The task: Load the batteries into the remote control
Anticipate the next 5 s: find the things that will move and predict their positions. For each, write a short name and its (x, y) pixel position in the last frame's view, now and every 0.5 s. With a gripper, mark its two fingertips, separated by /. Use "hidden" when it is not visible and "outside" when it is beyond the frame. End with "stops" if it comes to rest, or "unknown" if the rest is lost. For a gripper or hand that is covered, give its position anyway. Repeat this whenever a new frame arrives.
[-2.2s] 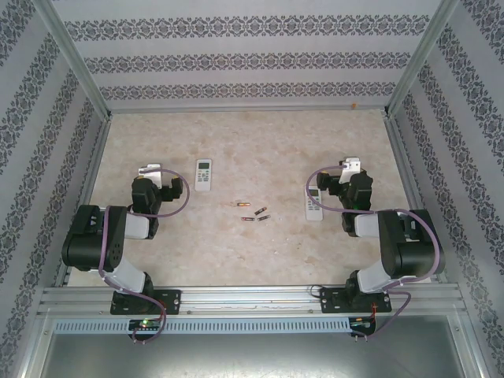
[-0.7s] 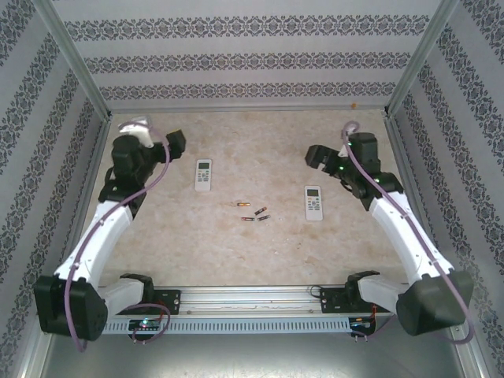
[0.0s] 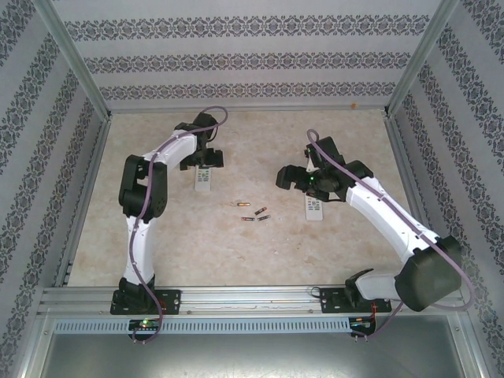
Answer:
white remote control: (203, 175) (207, 170) (216, 154) (234, 119) (251, 84) (260, 91) (260, 99) (255, 103) (253, 92) (249, 94) (251, 88)
robot's left gripper: (190, 167)/(215, 166) (199, 169)/(213, 168) (218, 127)/(228, 122) (246, 73)/(246, 64) (252, 72)/(252, 63) (247, 78)/(252, 63) (247, 111)/(257, 102) (257, 108)/(259, 105) (254, 92)/(256, 90) (253, 95)/(254, 93) (253, 88)/(254, 85)
robot's right gripper: (281, 182)/(307, 190) (287, 181)/(312, 191) (282, 150)/(305, 162) (260, 118)/(272, 128) (247, 96)/(252, 106) (247, 101)/(253, 105) (252, 125)/(265, 122) (251, 126)/(272, 125) (273, 110)/(280, 127) (258, 98)/(261, 114) (263, 101)/(263, 105)

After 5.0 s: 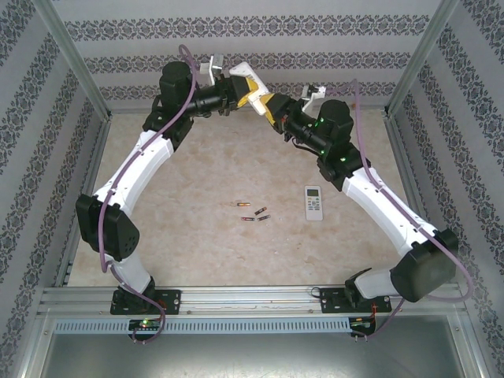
white remote control: (251, 88) (246, 84) (237, 82) (229, 96) (222, 113) (224, 116) (227, 116) (227, 138) (214, 187) (209, 214) (211, 213)
white battery cover: (260, 105) (269, 118) (277, 137) (275, 157) (266, 176) (268, 175) (268, 175) (268, 175) (268, 175) (268, 175) hidden
robot's left gripper: (253, 88)/(254, 85) (256, 94)/(257, 90) (241, 76)/(241, 72) (226, 109)/(228, 107) (224, 115)/(226, 113) (226, 118)/(228, 115) (231, 120)/(233, 118) (209, 123)/(228, 113) (141, 157)/(168, 141) (147, 174)/(172, 159) (152, 175)/(177, 160)
robot's right gripper: (263, 101)/(263, 105) (269, 108)/(269, 111) (278, 123)/(278, 124) (265, 161)/(267, 162) (267, 171)/(273, 176) (268, 140)/(290, 140) (227, 135)/(245, 118) (229, 136)/(237, 125) (219, 207)/(218, 195) (220, 220)/(219, 205) (221, 217)/(225, 198)

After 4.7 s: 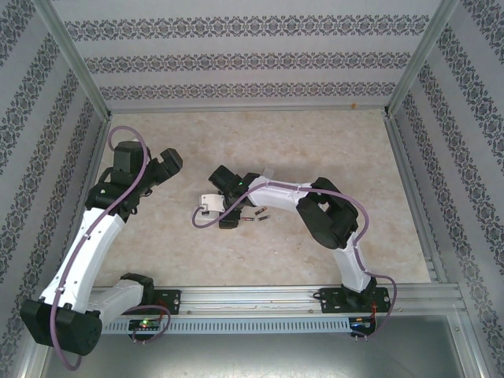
orange battery: hidden (243, 204) (243, 204) (243, 204) (243, 204) (236, 206) (224, 209) (228, 207) (229, 211) stops
robot's left gripper: (149, 174)/(175, 158) (153, 178)/(178, 163) (156, 180)/(180, 165) (155, 180)/(179, 164) (156, 180)/(180, 165) (165, 193)/(189, 178) (179, 209)/(200, 197) (181, 210)/(200, 199) (183, 215)/(201, 203) stops
robot's right gripper: (223, 223)/(223, 204) (221, 190)/(234, 180) (245, 192)/(251, 198) (245, 201)/(248, 207) (246, 203)/(248, 207) (244, 193)/(246, 195) (225, 206)/(227, 207) (229, 203)/(231, 204) (231, 209)/(234, 210) stops

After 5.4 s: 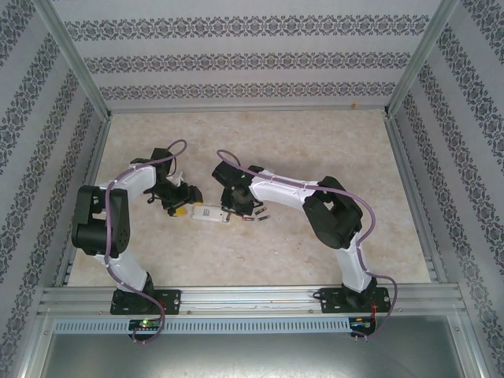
robot's right gripper: (230, 210)/(235, 212) (230, 210)/(234, 211) (230, 212)/(233, 212) (231, 214)/(234, 215) (224, 203)/(228, 204) (227, 207)/(231, 208) stops

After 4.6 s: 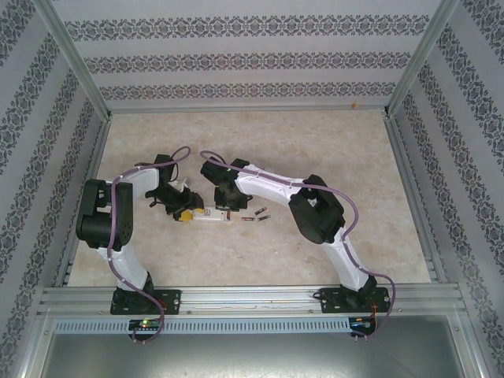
robot's left gripper: (193, 217)/(203, 211) (193, 217)/(203, 211) (193, 217)/(203, 211) (193, 217)/(203, 211) (194, 217)/(203, 211) (194, 217)/(204, 211) (188, 210)/(204, 202) (184, 204)/(201, 197) (183, 206)/(201, 199) stops
robot's right gripper: (229, 208)/(232, 208) (229, 209)/(232, 209) (230, 211)/(233, 212) (230, 212)/(237, 212) (231, 211)/(235, 211) (232, 211)/(238, 212) (263, 205)/(271, 208) (267, 212)/(274, 203) (264, 213)/(267, 205) (264, 213)/(265, 206) (257, 204)/(258, 204)

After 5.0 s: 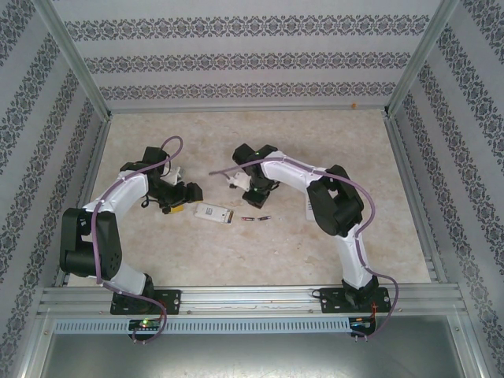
robot's right gripper: (257, 204)/(257, 204) (226, 214)/(227, 214) (223, 216)/(224, 216) (224, 215)/(226, 216) stops

